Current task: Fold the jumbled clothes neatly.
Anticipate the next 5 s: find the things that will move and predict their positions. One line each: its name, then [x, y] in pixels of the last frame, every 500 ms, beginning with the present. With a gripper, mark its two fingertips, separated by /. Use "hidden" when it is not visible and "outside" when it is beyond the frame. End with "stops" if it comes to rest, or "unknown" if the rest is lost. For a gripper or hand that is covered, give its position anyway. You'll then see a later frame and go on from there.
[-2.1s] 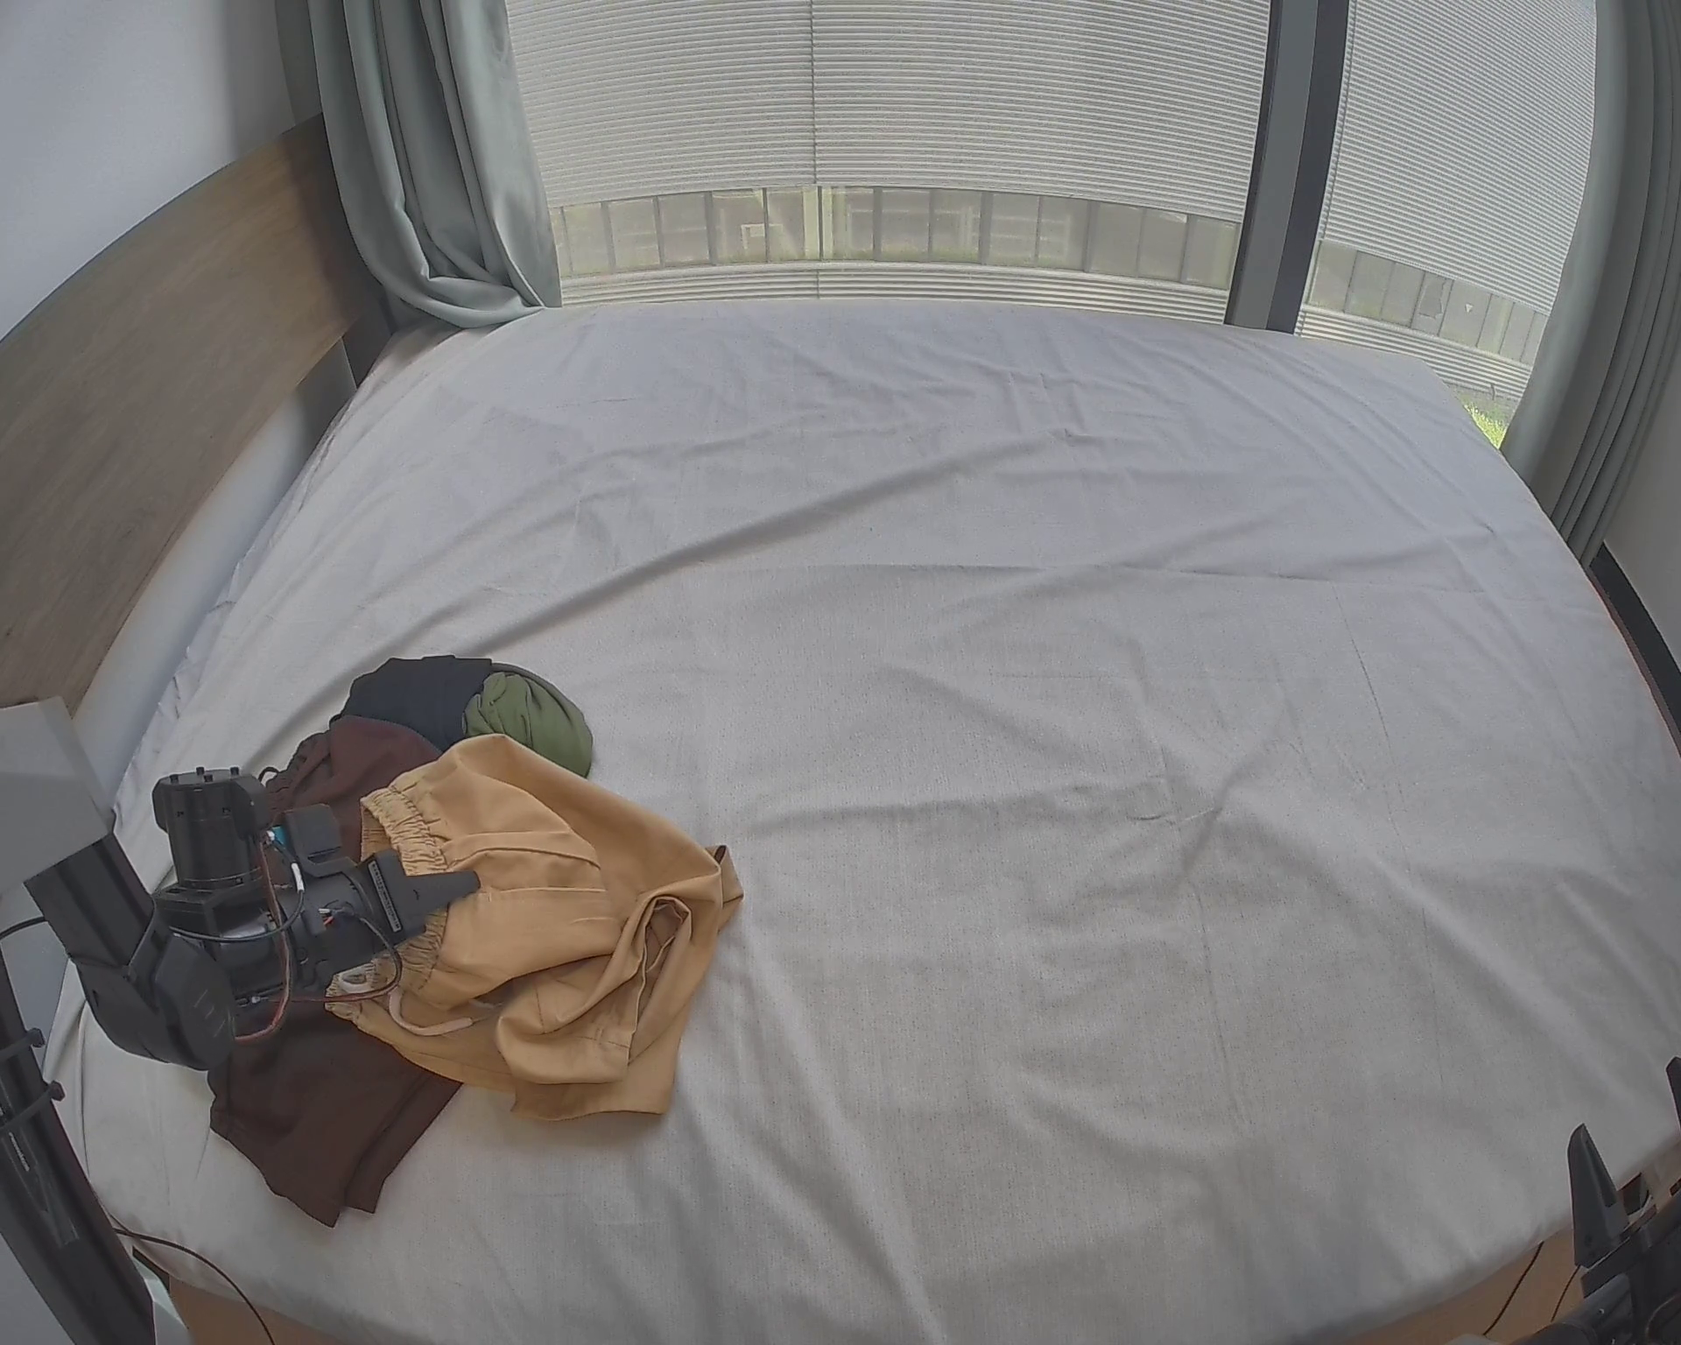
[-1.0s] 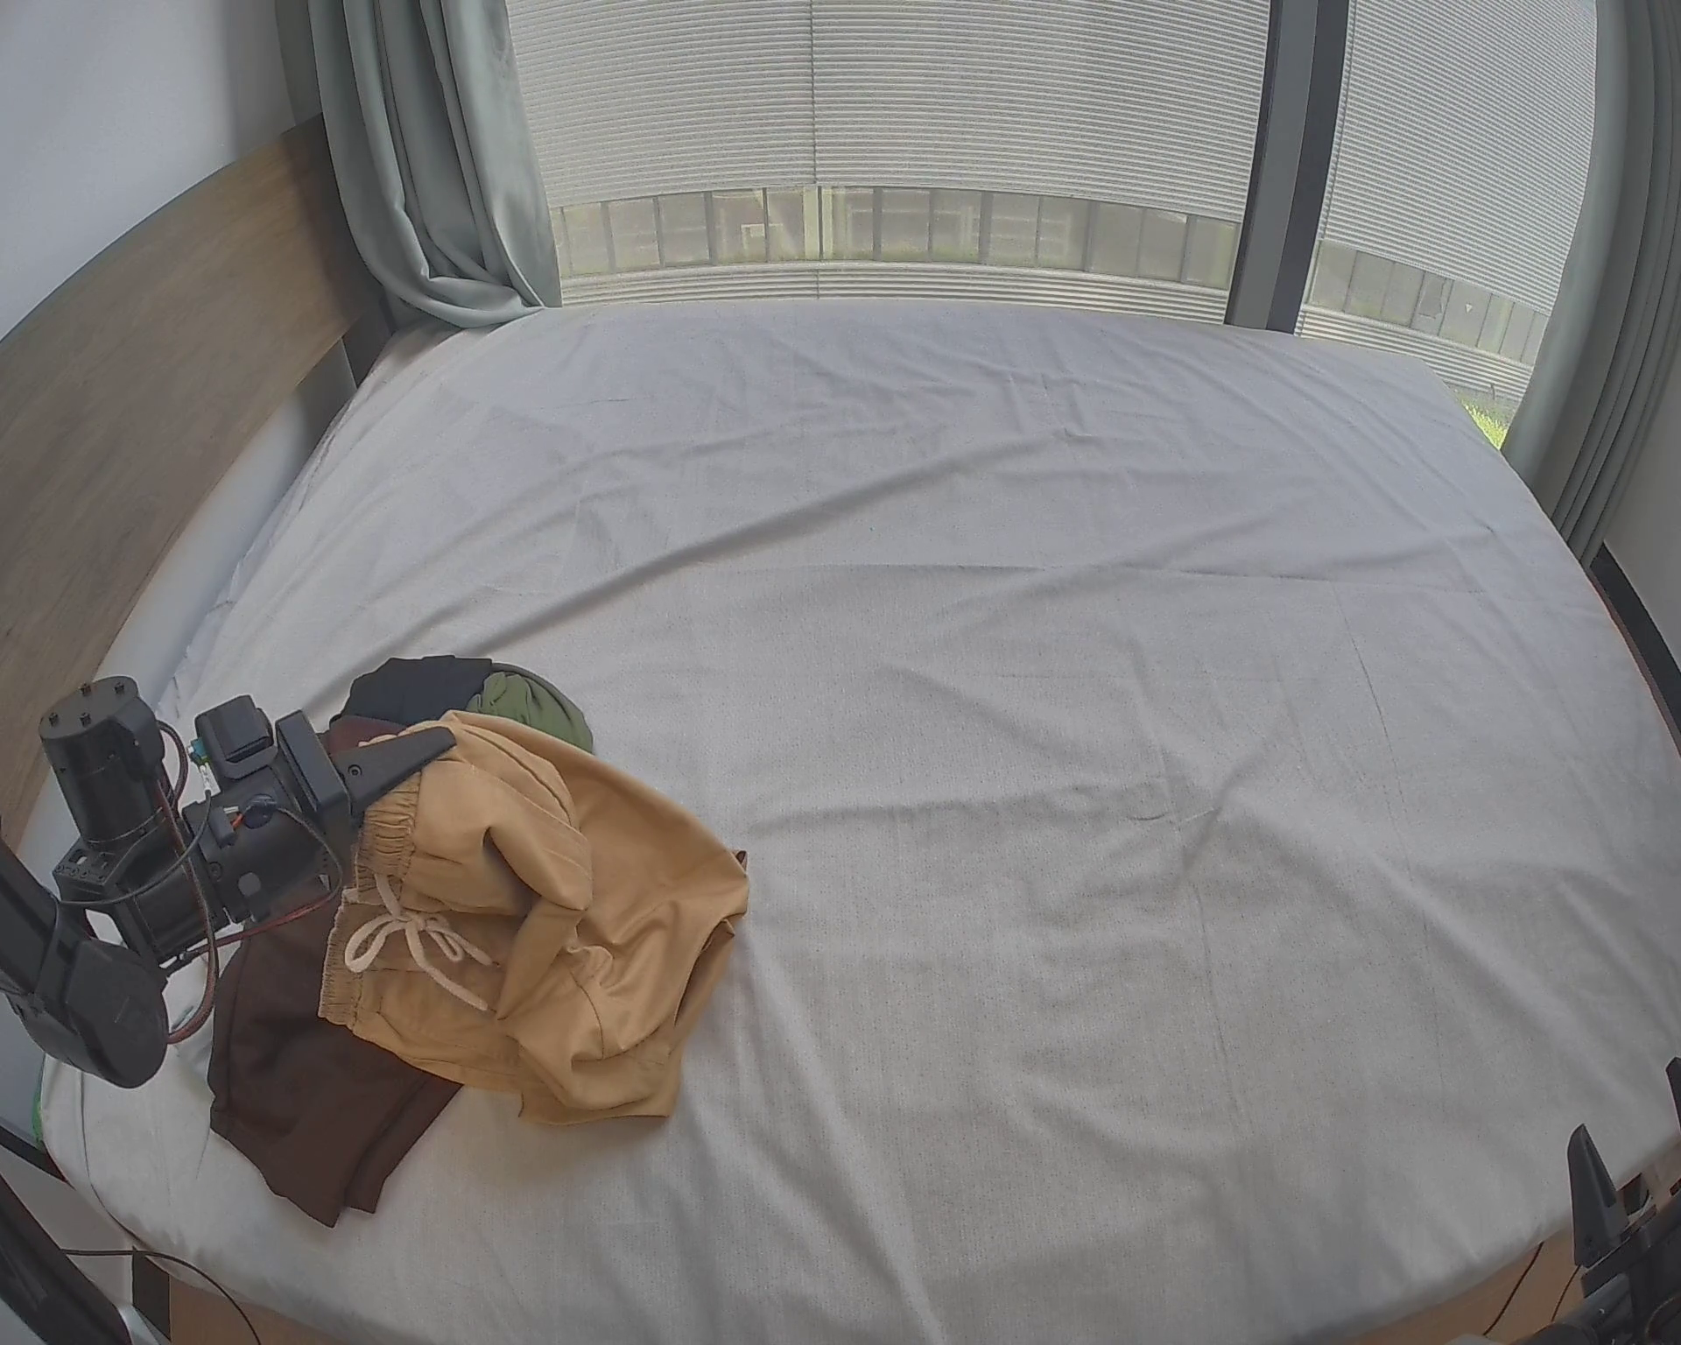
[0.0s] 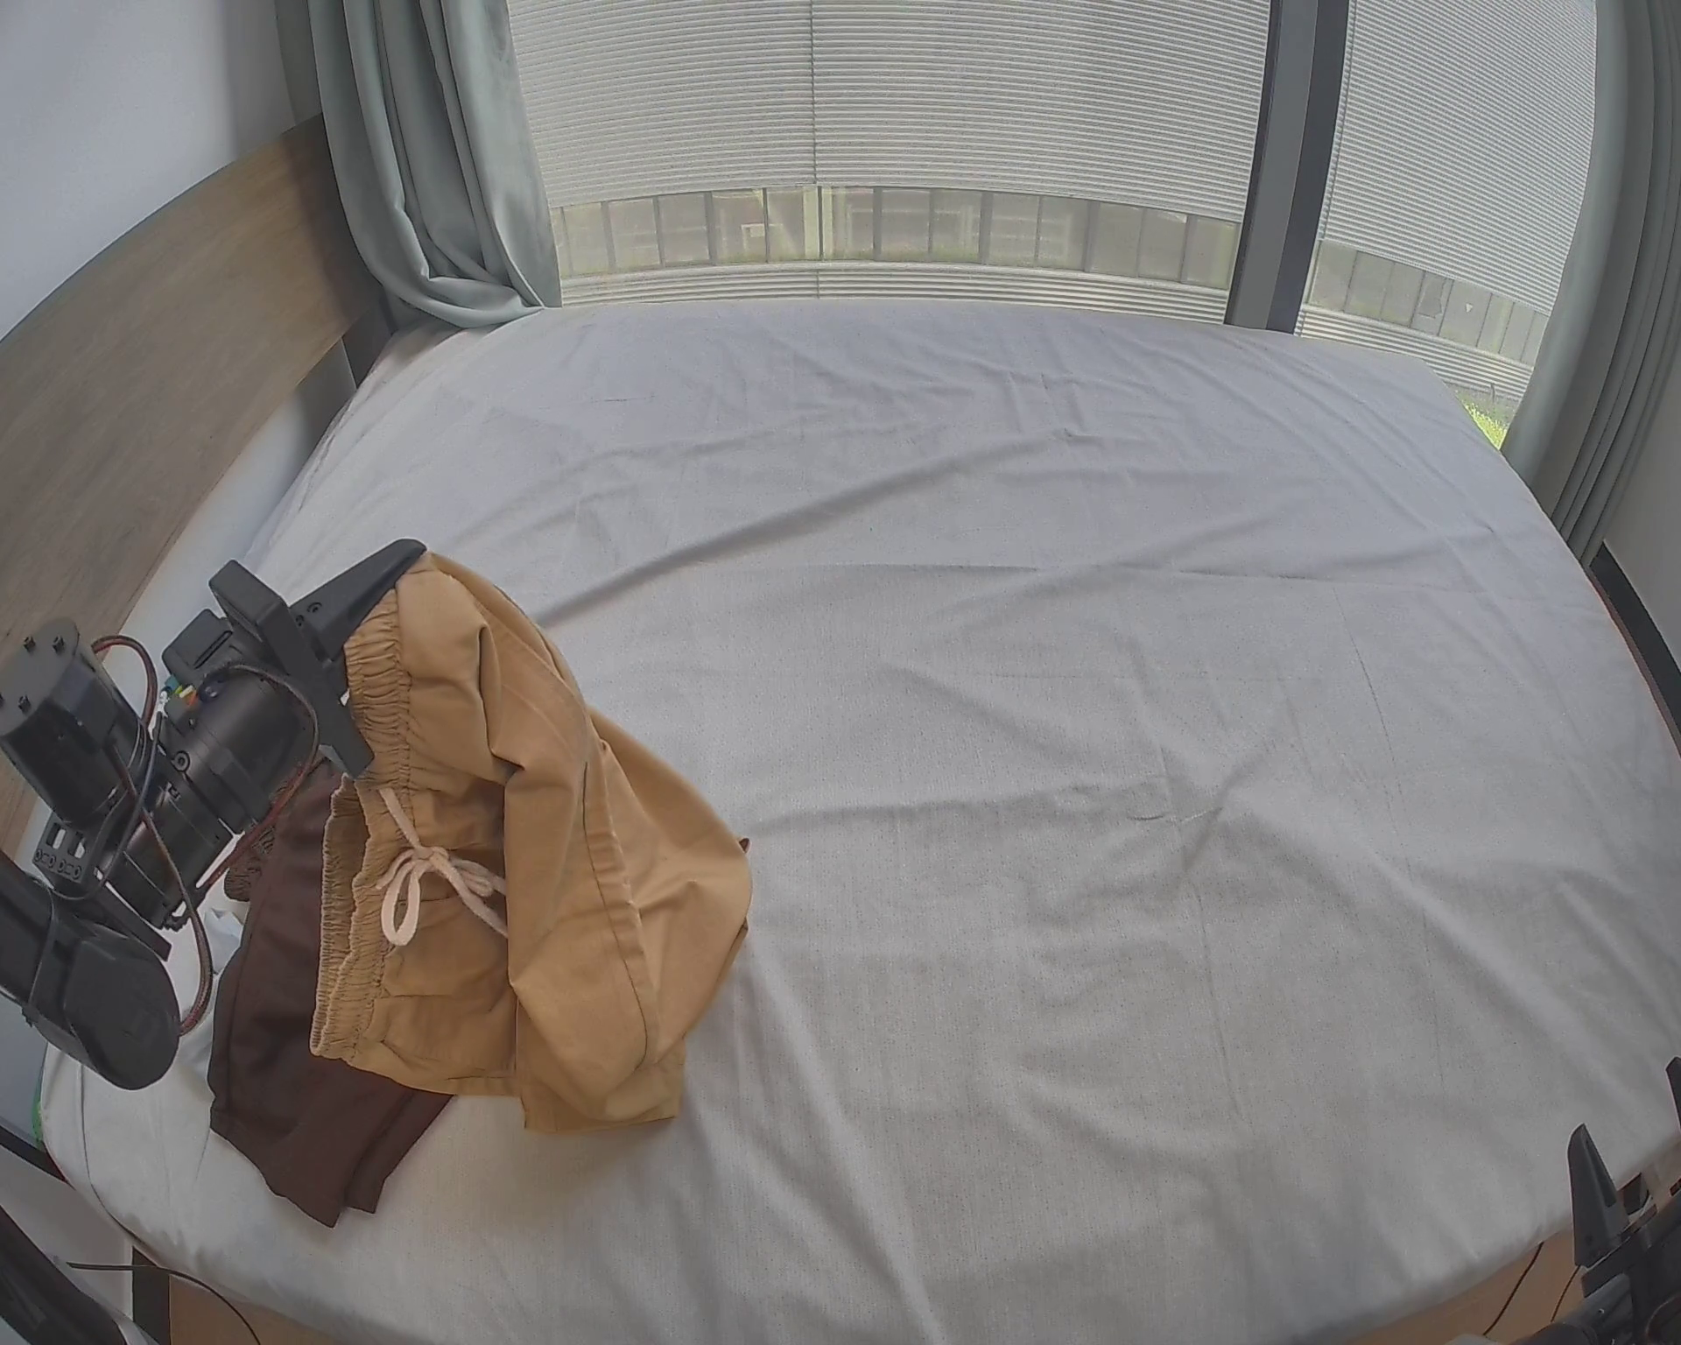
tan drawstring shorts: [525, 867] [544, 791] [622, 752] [747, 762] [872, 771] [1038, 795] [1090, 858] [1006, 900] [830, 930] [835, 987] [834, 997]
robot's left gripper: [414, 545]/[410, 535] [387, 412]/[381, 401] [429, 351]/[421, 339] [607, 314]/[598, 300] [910, 357]/[902, 341] [1200, 370]/[1195, 354] [1246, 473]/[1245, 462] [866, 616]/[864, 606] [650, 678]/[650, 670] [652, 910]/[655, 912] [615, 954]/[619, 958]

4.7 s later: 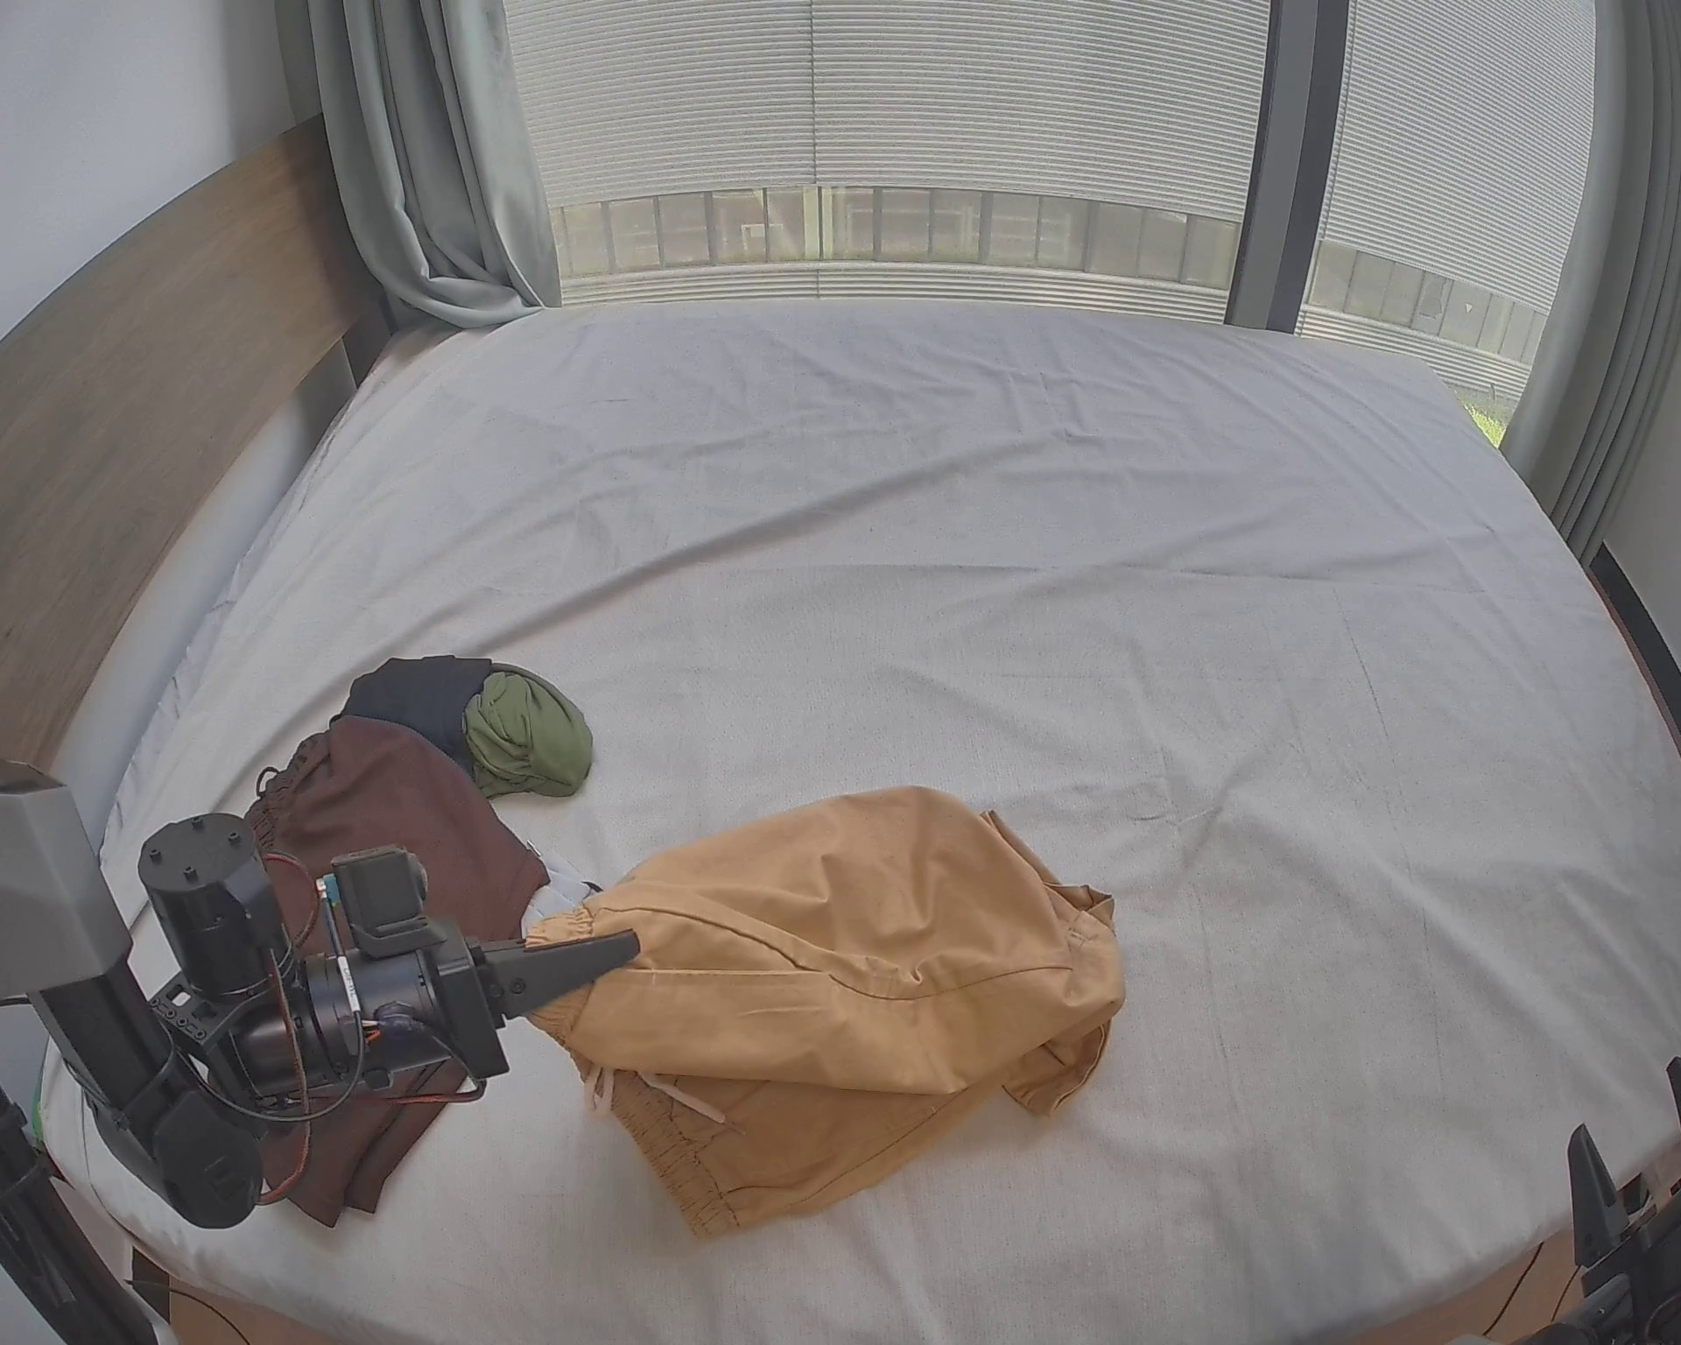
robot's right gripper: [1586, 1120]/[1676, 1058] [1588, 1118]/[1676, 1058] outside outside [1428, 584]/[1449, 607] [1256, 745]/[1314, 752] [1170, 818]/[1235, 821] [1103, 848]/[1168, 851] [1057, 916]/[1122, 921] [1058, 948]/[1090, 950] [1119, 951]/[1123, 950]

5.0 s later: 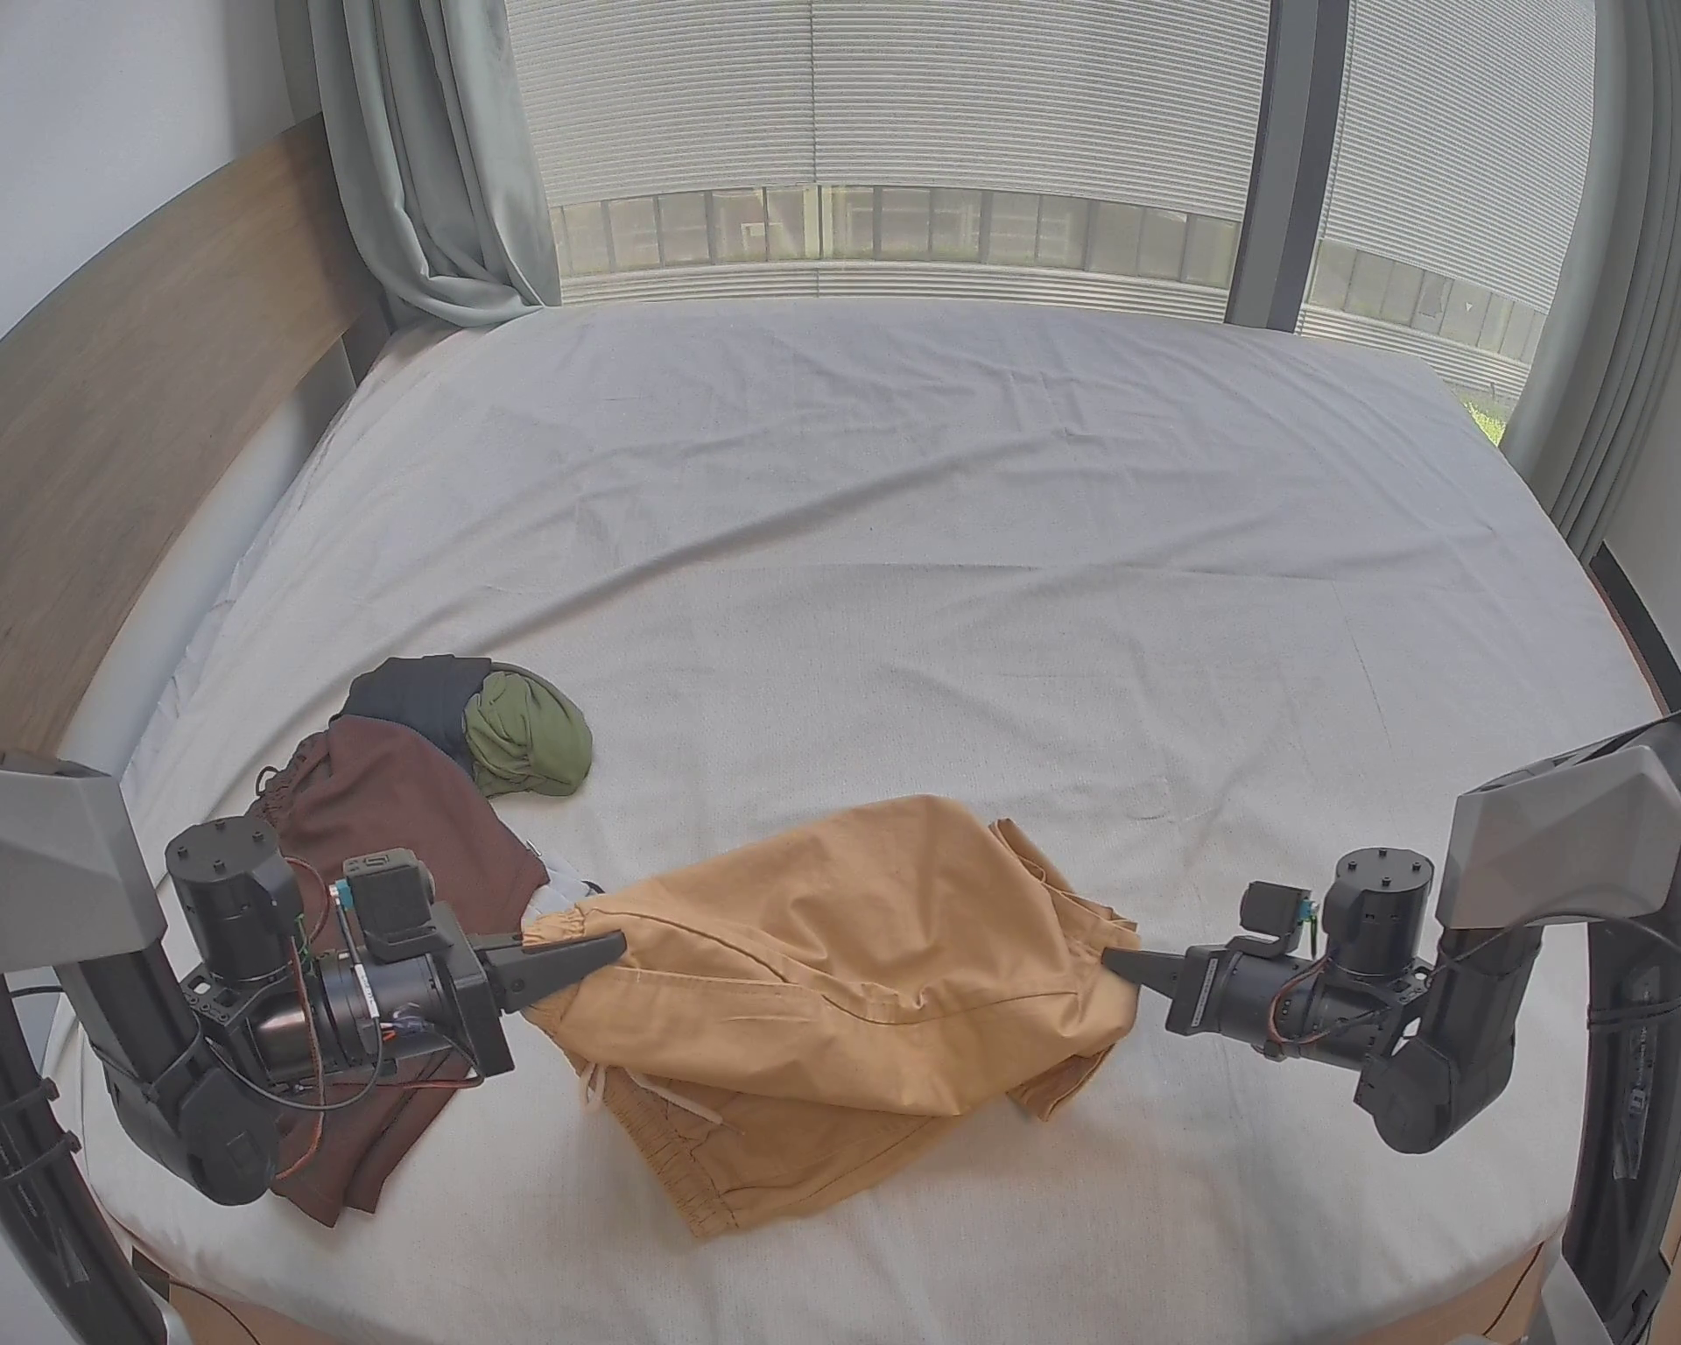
robot's left gripper: [610, 928]/[614, 932] [592, 900]/[596, 904] [595, 904]/[599, 908] [594, 905]/[598, 908] [590, 903]/[594, 906] [588, 901]/[592, 905] [590, 904]/[594, 907] [590, 905]/[594, 908] [581, 896]/[585, 900] stops
robot's right gripper: [1119, 951]/[1123, 950] [1143, 1026]/[1166, 1018] [1106, 985]/[1177, 960] [1057, 1021]/[1127, 985] [1065, 1058]/[1133, 1021] [1069, 1115]/[1127, 1066] [1081, 1082]/[1109, 1060] [1114, 1051]/[1116, 1049] [1200, 1024]/[1201, 1021] [1159, 1120]/[1161, 1116] [1124, 1154]/[1167, 1088]

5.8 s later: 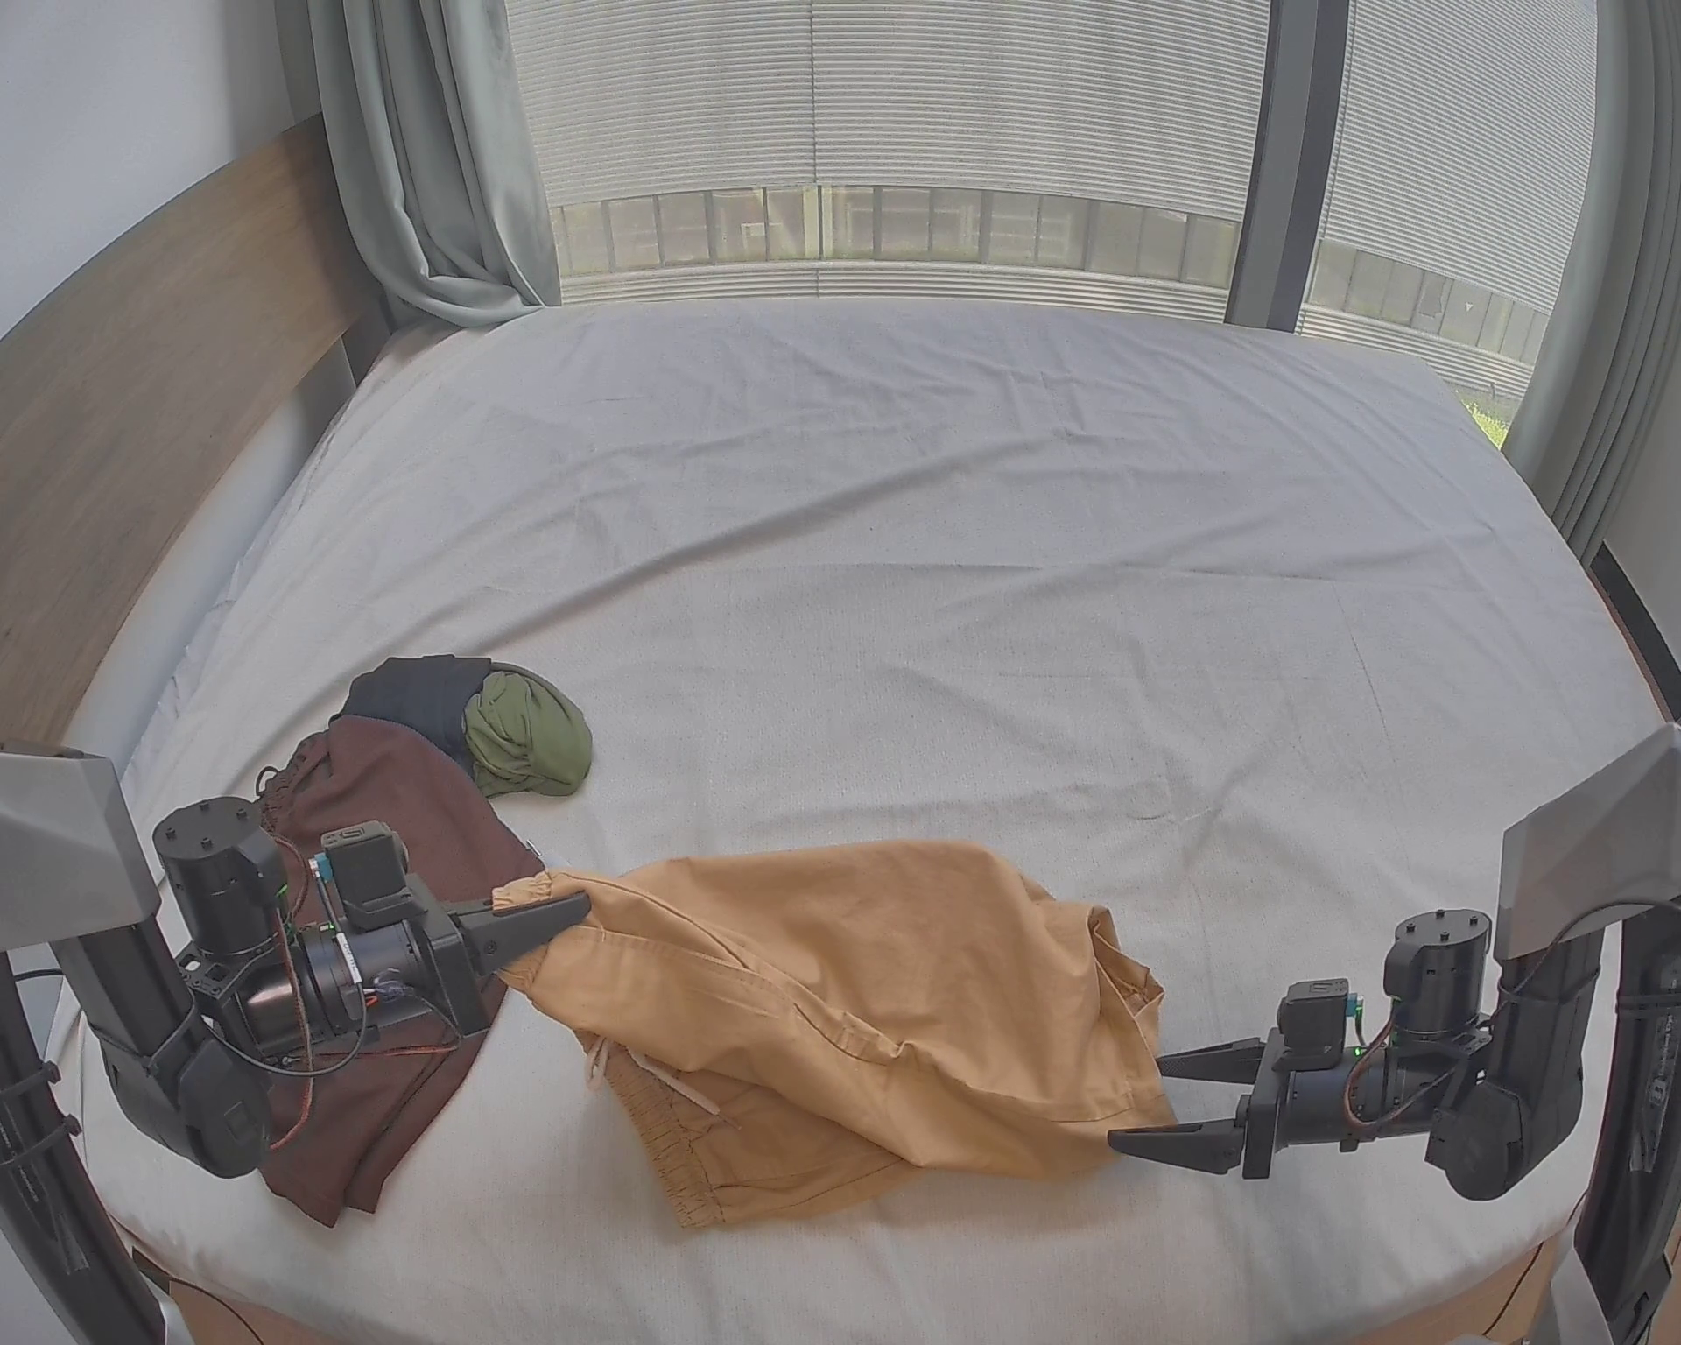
tan drawstring shorts: [846, 1022] [846, 1024] [846, 1022] [856, 1014] [867, 1006] [864, 1001] [875, 972] [881, 905] [885, 874] [888, 859] [888, 853]
robot's left gripper: [578, 896]/[583, 899] [580, 896]/[583, 900] [578, 896]/[582, 899] [575, 891]/[578, 894] [566, 887]/[570, 890] [559, 870]/[563, 873] [533, 788]/[537, 791] [504, 707]/[508, 709] [492, 664]/[496, 665] stops
robot's right gripper: [1110, 1136]/[1153, 1066] [1073, 1173]/[1114, 1098] [1099, 1115]/[1101, 1111] [1162, 1016]/[1164, 1013] [1211, 961]/[1212, 959] [1211, 945]/[1212, 943] [1278, 852]/[1278, 850] [1340, 784]/[1340, 782] [1360, 721]/[1360, 719] [1384, 677]/[1384, 676] [1387, 659]/[1388, 658]

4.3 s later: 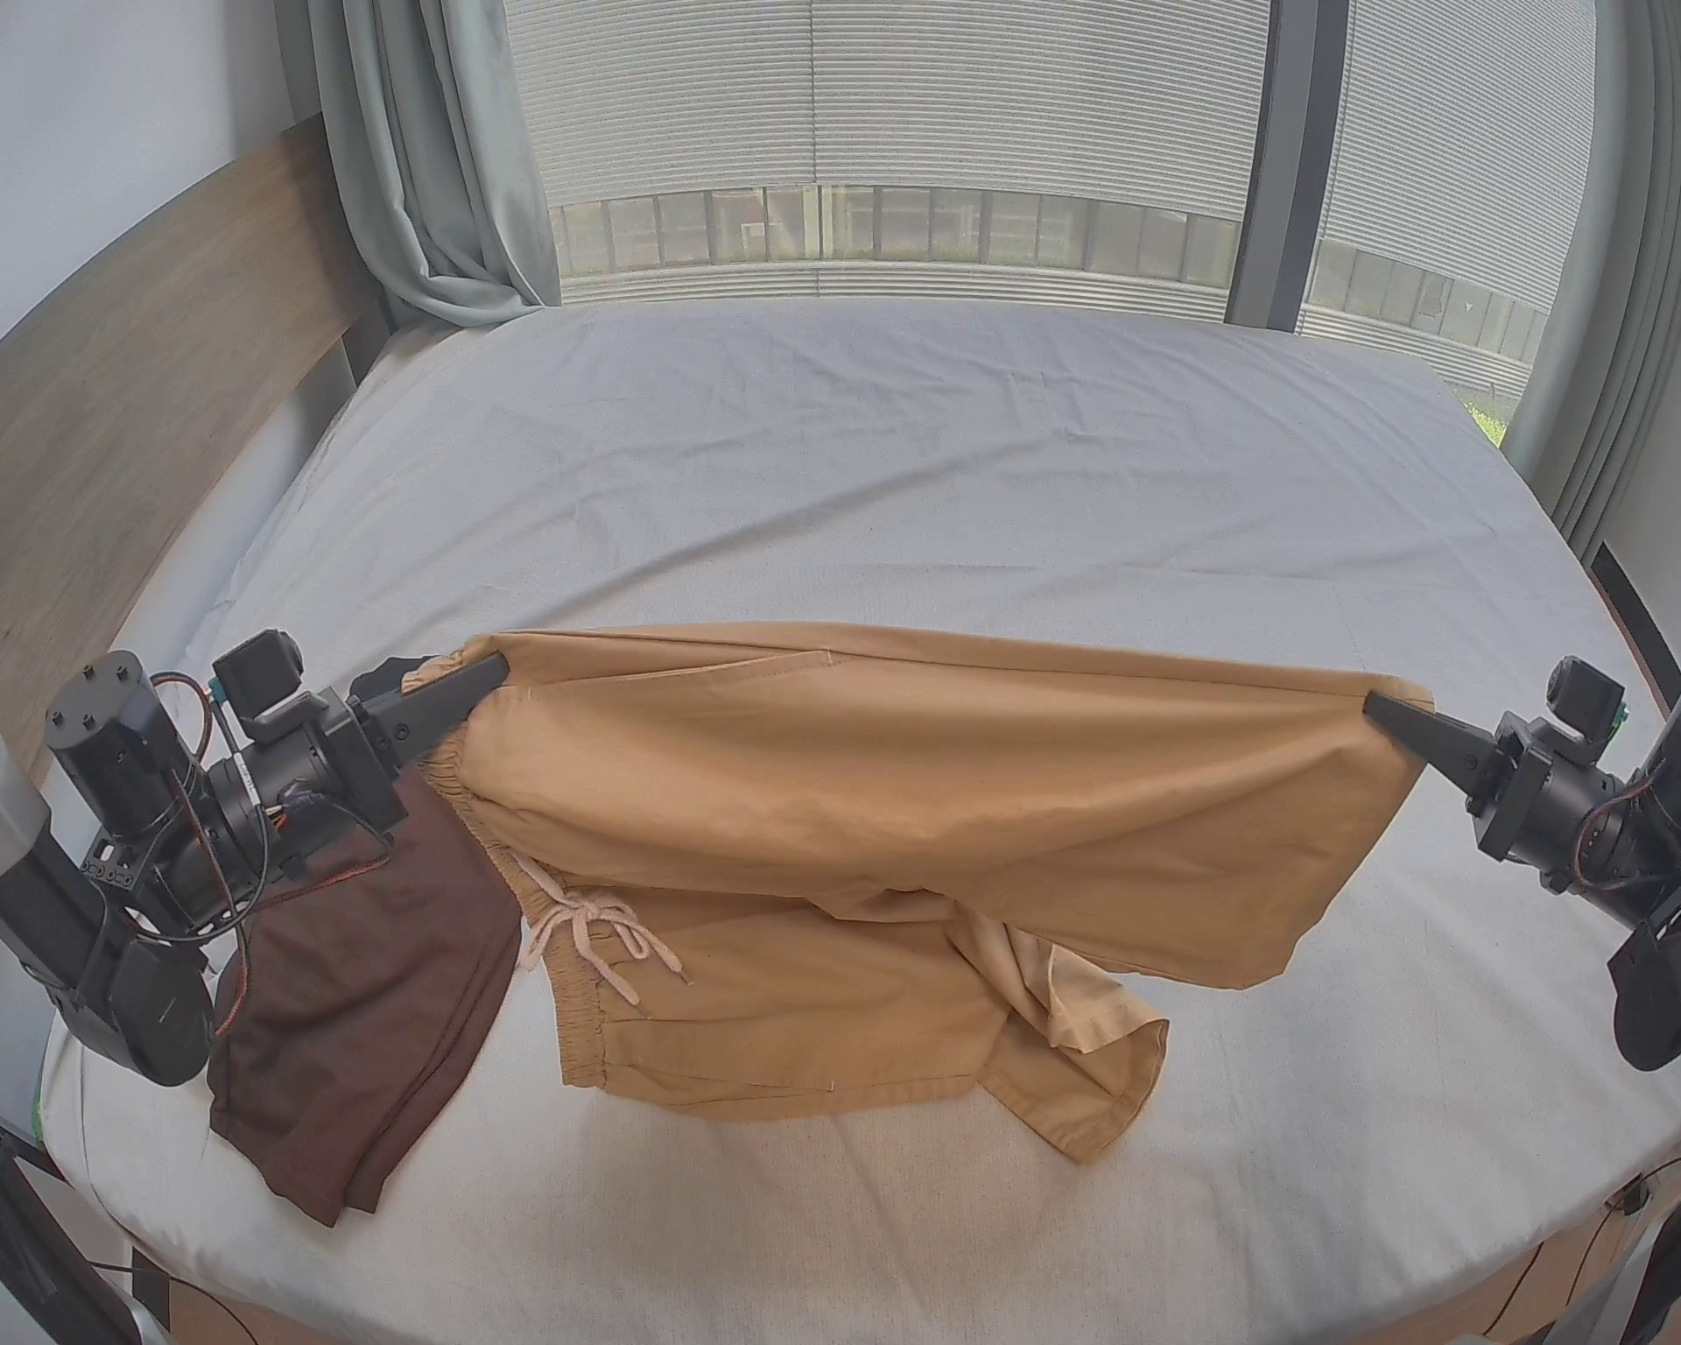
tan drawstring shorts: [888, 862] [888, 856] [887, 848] [881, 832] [875, 816] [877, 815] [882, 823] [877, 827] [872, 830] [869, 833] [848, 856]
robot's left gripper: [487, 659]/[491, 660] [485, 663]/[488, 664] [484, 659]/[487, 660] [478, 629]/[481, 630] [490, 617]/[494, 617] [538, 605]/[542, 604] [564, 586]/[567, 584] [573, 592]/[577, 591] [577, 597]/[580, 595] [573, 602]/[587, 596] [550, 612]/[597, 574]
robot's right gripper: [1379, 690]/[1380, 689] [1387, 660]/[1388, 660] [1388, 650]/[1389, 649] [1369, 563]/[1370, 563] [1325, 579]/[1326, 580] [1281, 593]/[1283, 593] [1242, 610]/[1244, 611] [1215, 615]/[1217, 616] [1196, 618]/[1198, 619] [1172, 619]/[1175, 619] [1155, 617]/[1201, 630]

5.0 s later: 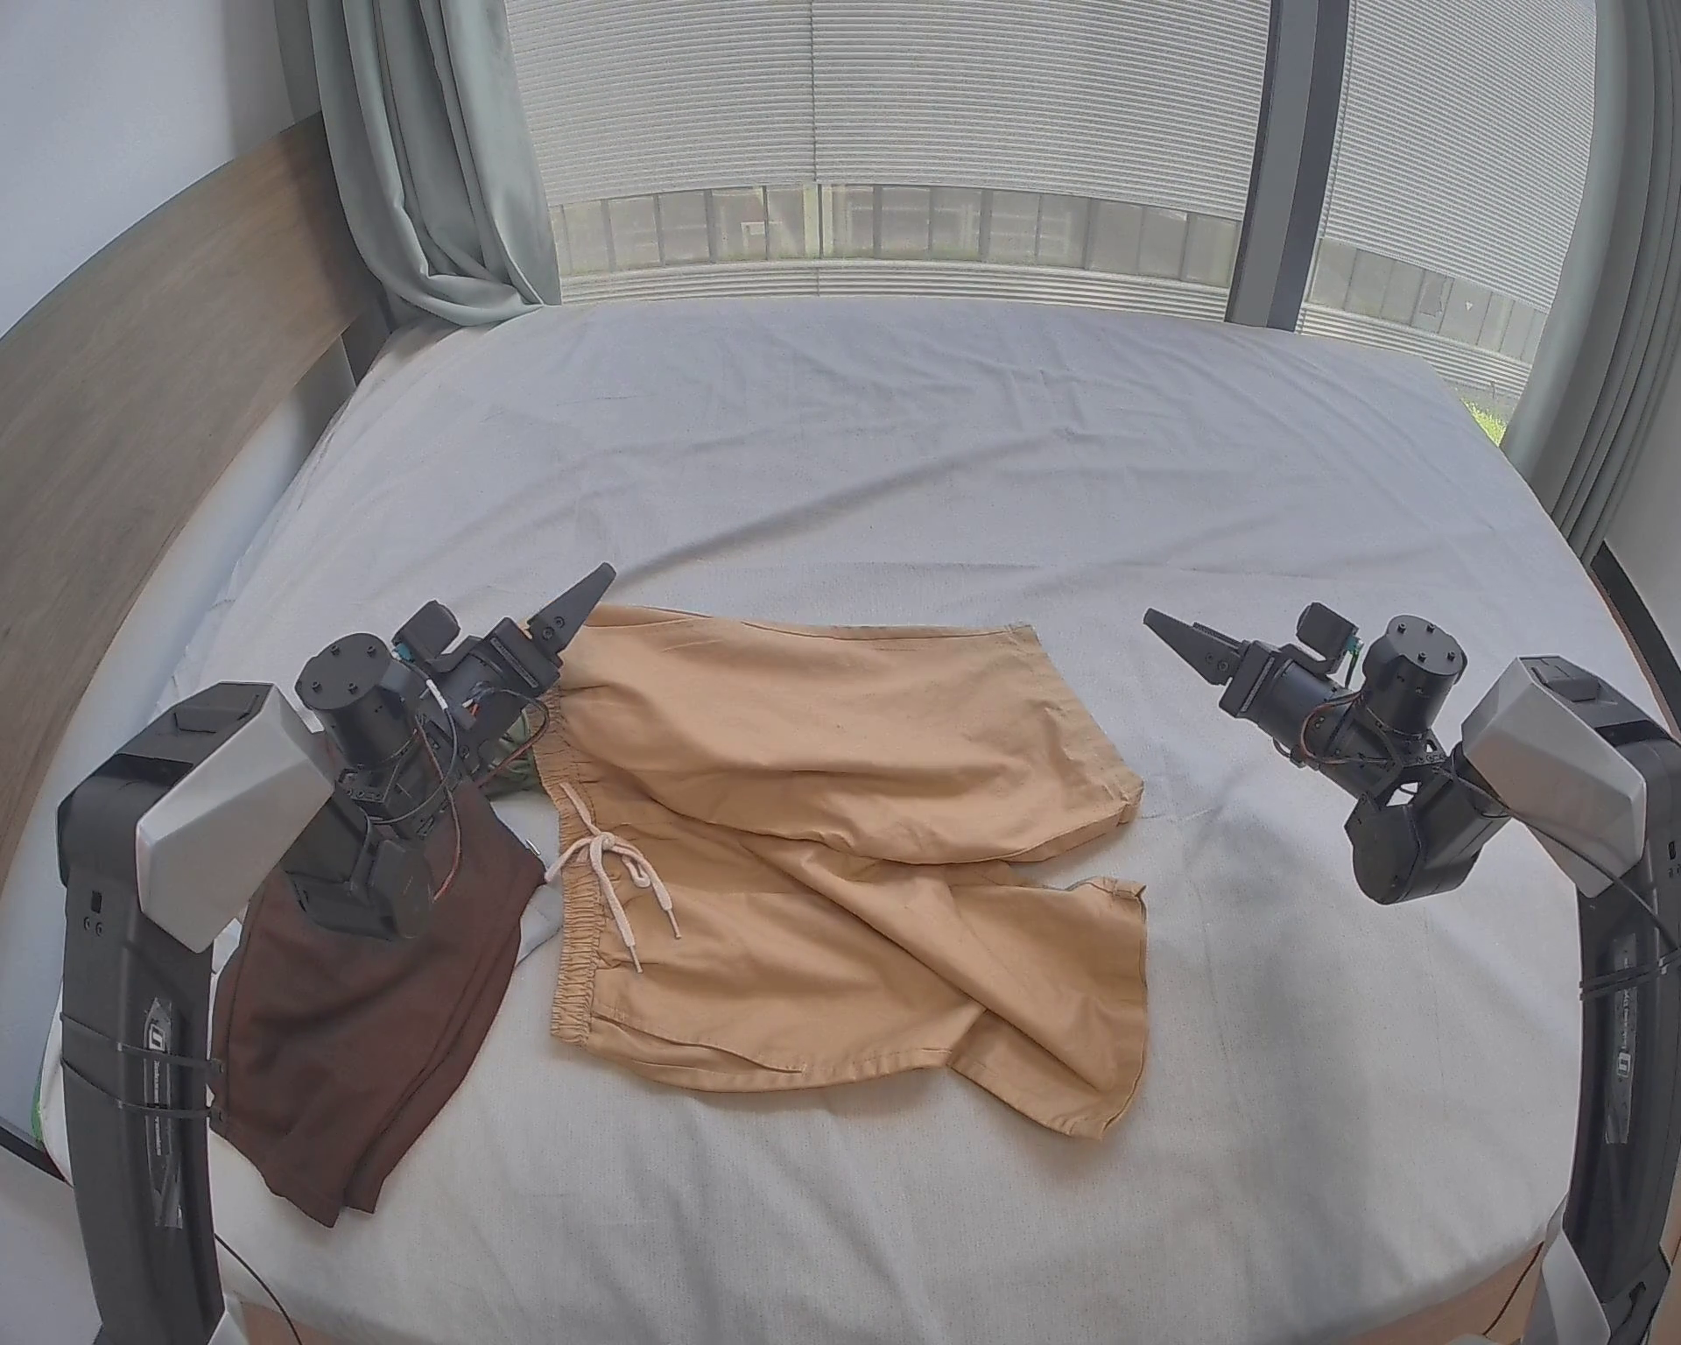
robot's left gripper: [550, 612]/[597, 574] [502, 646]/[549, 607] [492, 736]/[542, 681] [458, 802]/[518, 775] [475, 843]/[541, 830] [484, 867]/[558, 876] [489, 874]/[562, 883] [493, 877]/[566, 887] stops
robot's right gripper: [1155, 617]/[1201, 630] [1172, 693]/[1221, 698] [1166, 742]/[1221, 740] [1159, 825]/[1220, 818] [1126, 887]/[1193, 880] [1091, 888]/[1161, 882] [1111, 885]/[1119, 885] [1128, 829]/[1132, 829] [1136, 815]/[1141, 815] [1117, 826]/[1184, 831] [1126, 956]/[1202, 956]

